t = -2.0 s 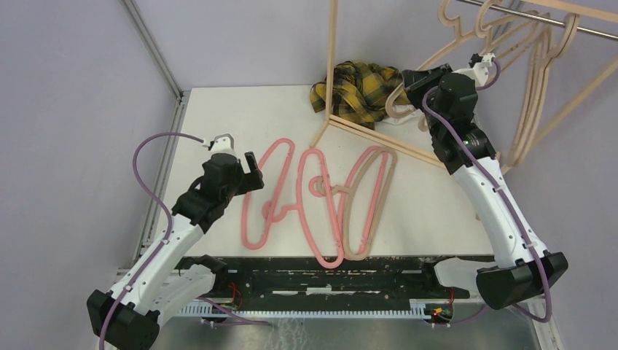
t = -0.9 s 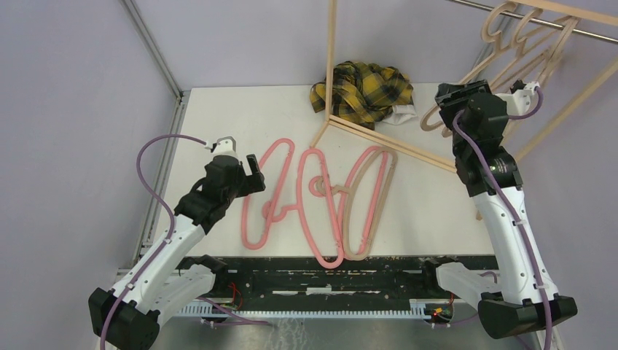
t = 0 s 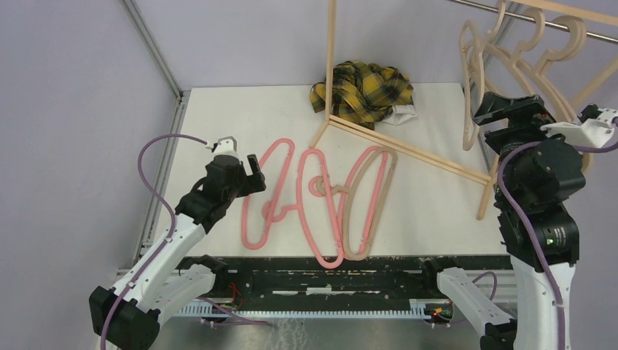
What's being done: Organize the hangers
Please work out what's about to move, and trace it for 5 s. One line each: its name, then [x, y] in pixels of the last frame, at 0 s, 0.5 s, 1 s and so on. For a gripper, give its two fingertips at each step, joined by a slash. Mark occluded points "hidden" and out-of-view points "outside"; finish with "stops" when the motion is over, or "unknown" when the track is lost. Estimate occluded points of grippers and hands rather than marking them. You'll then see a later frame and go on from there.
beige hanger: [476, 77] [473, 73] [478, 78] [475, 78] [471, 76] [468, 68] [465, 69] [461, 72] stops
beige hanger: [365, 201] [365, 201] [365, 201] [365, 201] [363, 199] [374, 197] [374, 185] [345, 135] [337, 77] [375, 56] [385, 47]
robot's right gripper: [488, 91]/[510, 114] [400, 90]/[422, 93] [350, 180]/[367, 178] [340, 208]/[355, 206] [345, 209]/[349, 209] [363, 206]/[364, 206] [368, 197]/[369, 197] [321, 152]/[323, 152] [313, 99]/[314, 100] [339, 69]/[341, 70] [355, 56]/[356, 57]

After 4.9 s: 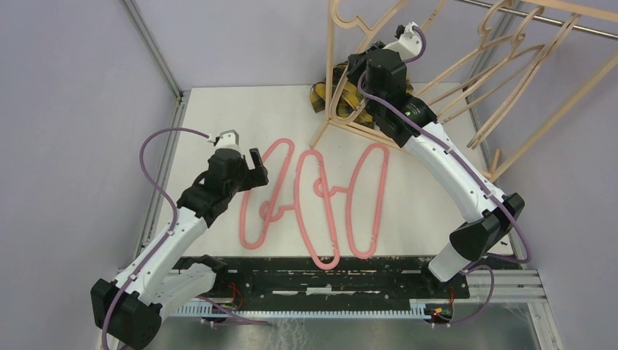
beige hanger: [460, 72] [464, 70] [472, 66] [483, 64] [494, 68] [498, 70] [493, 73] [487, 77] [493, 82] stops
beige hanger: [383, 48] [398, 41] [418, 41] [435, 44] [460, 57] [419, 52] [411, 52] [430, 56] [435, 55] [433, 62] [431, 62]
robot's right gripper: [355, 57]/[356, 58] [368, 45]/[370, 46] [391, 42]/[392, 43] [407, 47]/[409, 48] [438, 60]/[439, 61] [434, 54]/[450, 77] [425, 39]/[445, 50] [293, 134]/[312, 127] [324, 182]/[343, 175] [342, 208]/[358, 203] [346, 203]/[348, 203]

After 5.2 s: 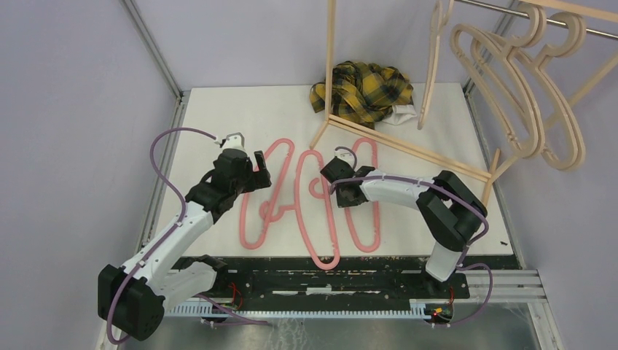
beige hanger: [496, 84] [493, 80] [491, 80] [489, 76] [485, 74] stops
pink hanger: [357, 194] [387, 197] [427, 206] stops
pink hanger: [313, 209] [320, 208] [328, 207] [328, 207] [327, 207] [331, 203] [345, 189] [343, 163] [317, 125] [336, 80] [372, 44]
robot's left gripper: [241, 179]/[268, 174] [241, 179]/[268, 174] [241, 179]/[267, 174] [242, 179]/[268, 174] [242, 179]/[269, 174] [242, 179]/[269, 174] [242, 178]/[268, 173] [260, 179]/[283, 174] [260, 178]/[282, 173] [256, 179]/[279, 173] [254, 179]/[277, 173]
robot's right gripper: [349, 203]/[349, 203] [375, 203]/[375, 203] [383, 191]/[383, 191] [324, 214]/[344, 207] [311, 231]/[322, 227] [314, 224]/[314, 224] [338, 204]/[338, 204] [335, 194]/[335, 194] [299, 153]/[299, 153] [306, 101]/[306, 101] [338, 63]/[338, 63]

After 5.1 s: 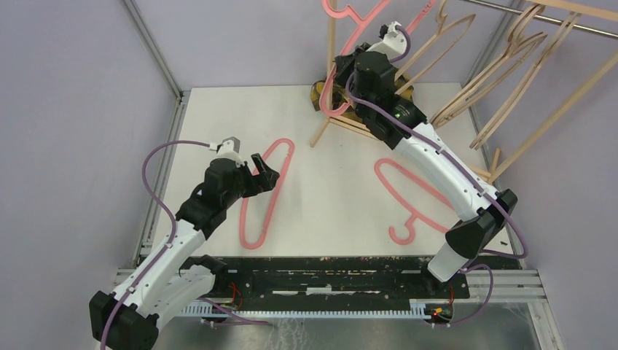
beige hanger: [482, 73] [484, 73] [489, 73] [495, 74] [502, 76] [504, 78] [507, 81] stops
beige hanger: [430, 56] [431, 56] [450, 62] [471, 68] [487, 73] [491, 76] [494, 79] [495, 82] [495, 83] [489, 78] [491, 79]
pink hanger: [380, 37] [396, 35] [420, 41] [445, 48] [462, 54] [456, 57] [448, 60] [454, 63] [457, 66] [445, 64] [445, 64]
robot's right gripper: [342, 59]/[342, 59] [360, 49]/[360, 49] [371, 47]/[371, 47] [403, 55]/[403, 55] [436, 65]/[436, 65] [439, 60]/[452, 80] [424, 49]/[443, 55] [332, 139]/[350, 132] [375, 182]/[395, 179] [376, 186]/[395, 182] [381, 183]/[392, 181]

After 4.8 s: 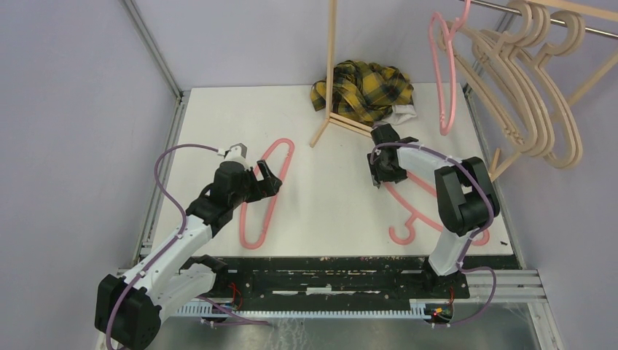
beige hanger: [509, 87] [504, 84] [496, 83] [494, 81] [491, 78] [486, 75] stops
beige hanger: [492, 79] [488, 79] [483, 80] [483, 76] [481, 72] [477, 71] stops
pink hanger: [427, 206] [417, 216] [391, 215] [391, 215] [391, 215] [385, 213] [364, 205] [351, 197] [342, 195] [342, 195] [338, 177]
robot's left gripper: [257, 187]/[280, 181] [256, 186]/[279, 181] [265, 192]/[285, 186] [282, 192]/[300, 188] [282, 196]/[301, 192] [281, 195]/[300, 191] [281, 196]/[299, 193] [289, 191]/[306, 190] [302, 185]/[314, 184] [313, 183]/[314, 183] [315, 160]/[315, 160]
robot's right gripper: [379, 185]/[396, 181] [385, 179]/[385, 179] [356, 168]/[356, 168] [348, 169]/[363, 167] [367, 208]/[383, 206] [368, 202]/[368, 202] [346, 187]/[346, 187] [339, 184]/[339, 184] [324, 180]/[324, 180] [323, 181]/[330, 182] [322, 206]/[340, 201]

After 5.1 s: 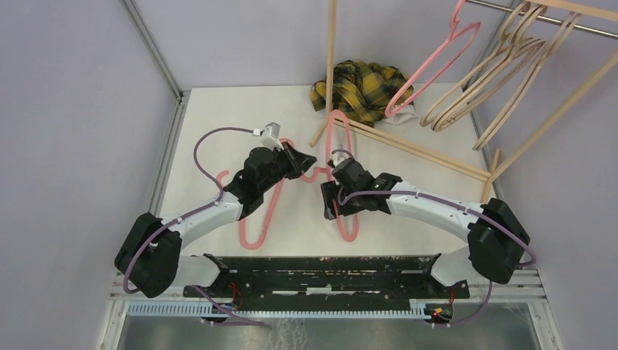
beige hanger: [484, 75] [485, 75] [485, 75] [486, 75] [487, 75] [488, 75] [490, 75] [494, 76] [498, 77] [502, 78] [504, 82]
beige hanger: [474, 73] [476, 71] [476, 71] [477, 71] [478, 71] [479, 71] [483, 71] [487, 72] [490, 73] [493, 76] [493, 78]
pink hanger: [337, 175] [335, 172] [338, 149] [346, 106] [363, 52] [382, 34] [414, 34] [428, 39] [441, 44] [453, 51] [451, 52]
pink hanger: [436, 63] [437, 62] [437, 61] [438, 60] [440, 61] [443, 61] [444, 65] [453, 65] [464, 65] [475, 68] [475, 72]
robot's left gripper: [315, 158]/[315, 158] [312, 154]/[313, 154] [297, 153]/[317, 151] [283, 156]/[304, 158] [279, 161]/[299, 164] [277, 165]/[298, 167] [276, 167]/[297, 169] [275, 170]/[297, 172] [275, 175]/[297, 176] [277, 176]/[299, 177] [280, 179]/[302, 180]
robot's right gripper: [326, 214]/[344, 209] [336, 223]/[341, 221] [350, 215]/[354, 214] [330, 171]/[333, 170] [331, 111]/[335, 112] [344, 82]/[347, 83] [368, 63]/[371, 64] [388, 64]/[391, 66] [400, 72]/[407, 77] [404, 93]/[423, 104] [418, 103]/[448, 113]

